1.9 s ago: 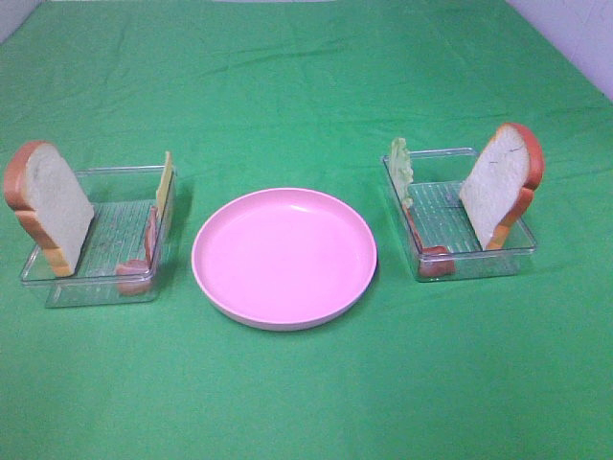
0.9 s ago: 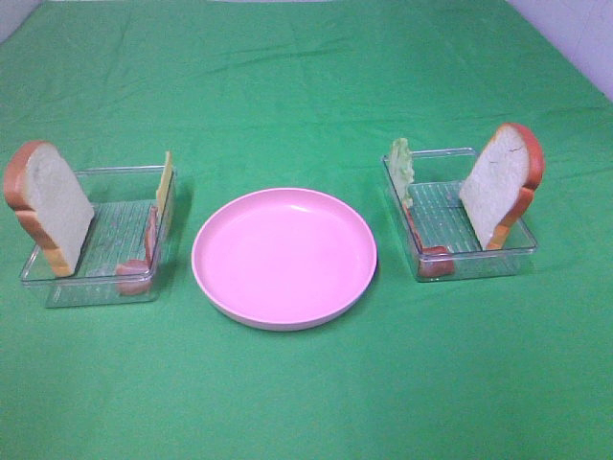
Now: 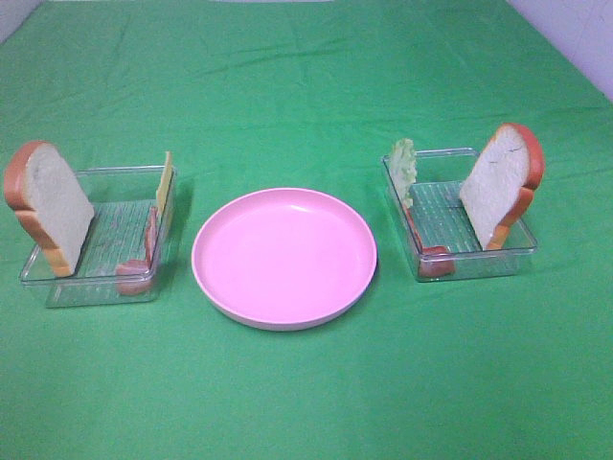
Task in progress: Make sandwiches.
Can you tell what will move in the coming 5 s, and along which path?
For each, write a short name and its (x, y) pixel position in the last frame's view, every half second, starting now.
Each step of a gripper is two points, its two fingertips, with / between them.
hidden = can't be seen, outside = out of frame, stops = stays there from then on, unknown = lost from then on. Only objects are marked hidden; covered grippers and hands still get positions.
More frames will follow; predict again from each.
slice of bread: (501, 186) (501, 186) (501, 186) (501, 186) (501, 186) (504, 186) (507, 186) (510, 186) (456, 104) (375, 134) (285, 207)
green lettuce leaf: (403, 172) (408, 174) (423, 193) stops
right gripper: outside outside outside outside (517, 126)/(587, 133) (516, 135)/(574, 139) (515, 146)/(560, 146) (514, 157)/(545, 153) (467, 74)/(495, 80) (388, 103)/(415, 112) (299, 176)/(326, 185)

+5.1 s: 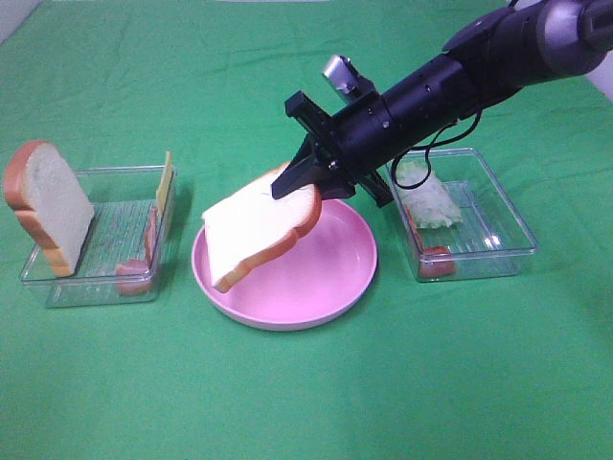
slice of bread: (261, 226) (263, 242) (276, 248) (290, 253) (296, 261) stops
right gripper: (275, 195)/(302, 204) (272, 207)/(306, 219) (275, 204)/(321, 220) (318, 192)/(371, 201) (393, 167)/(450, 165) (412, 180)/(466, 181) (414, 205)/(456, 213) (425, 210)/(442, 213) (426, 202)/(441, 205) (411, 183)/(458, 192) (409, 202)/(452, 210)

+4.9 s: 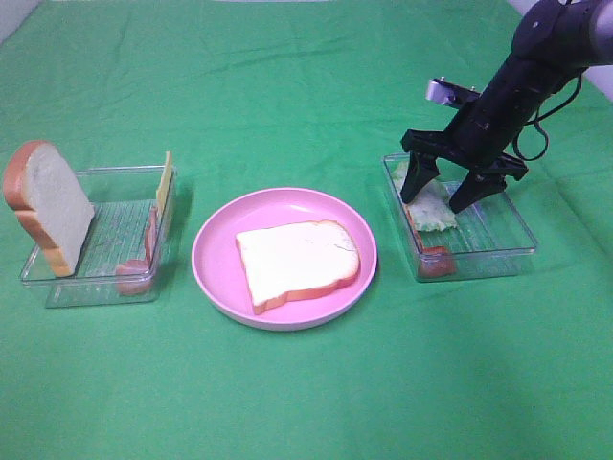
green lettuce leaf: (423, 197) (428, 186) (440, 137) (393, 115) (308, 162) (281, 199) (277, 228) (273, 257) (272, 263) stops
right gripper: (406, 201)/(455, 211) (426, 197)/(440, 195) (436, 149)/(444, 147) (391, 129)/(397, 130) (307, 172)/(313, 174) (287, 189)/(307, 185) (291, 192)/(331, 178) (295, 195)/(354, 172) (328, 211)/(392, 190) (369, 229)/(434, 213) (390, 236)/(430, 226)

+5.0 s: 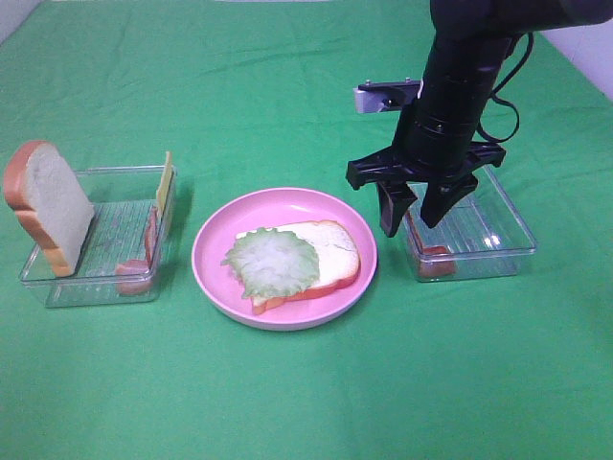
bacon strip: (425, 247) (427, 247) (421, 234) (369, 141) (246, 175) (262, 215) (281, 234) (291, 242) stops
right gripper: (390, 236)/(430, 226) (413, 231)/(422, 229) (412, 214)/(417, 214) (375, 119)/(380, 121) (247, 147)/(252, 152) (284, 201)/(290, 205) (299, 223)/(324, 226) (327, 207)/(371, 204) (399, 144)/(458, 131) (526, 188)/(585, 182) outside

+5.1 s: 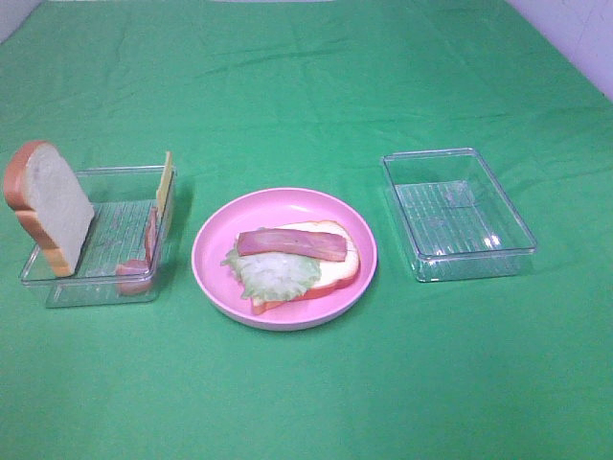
left gripper: outside outside outside outside outside outside outside outside outside (121, 249)/(192, 255) (152, 243)/(176, 245)

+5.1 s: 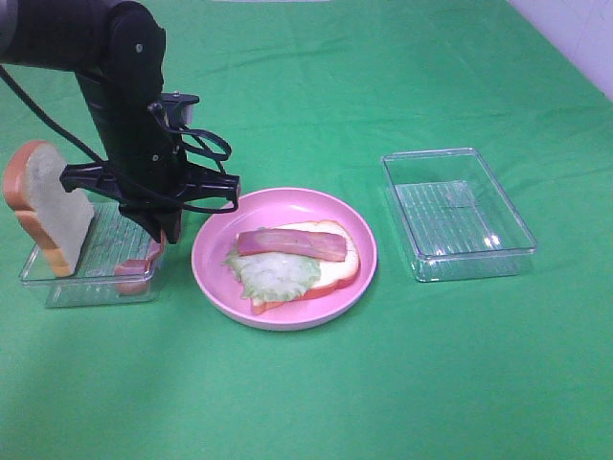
bacon strip: (146, 259) (158, 238) (265, 194) (297, 210) (304, 250) (281, 253) (275, 252) stops
left gripper: (160, 241)/(172, 242) (174, 215)/(182, 217) (249, 159)/(257, 160) (285, 181)/(293, 181) (269, 230)/(278, 232) (234, 236)/(250, 239) (219, 238)/(270, 236) (207, 196)/(279, 194) (148, 145)/(226, 150) (122, 160)/(198, 164) (106, 181)/(181, 183)

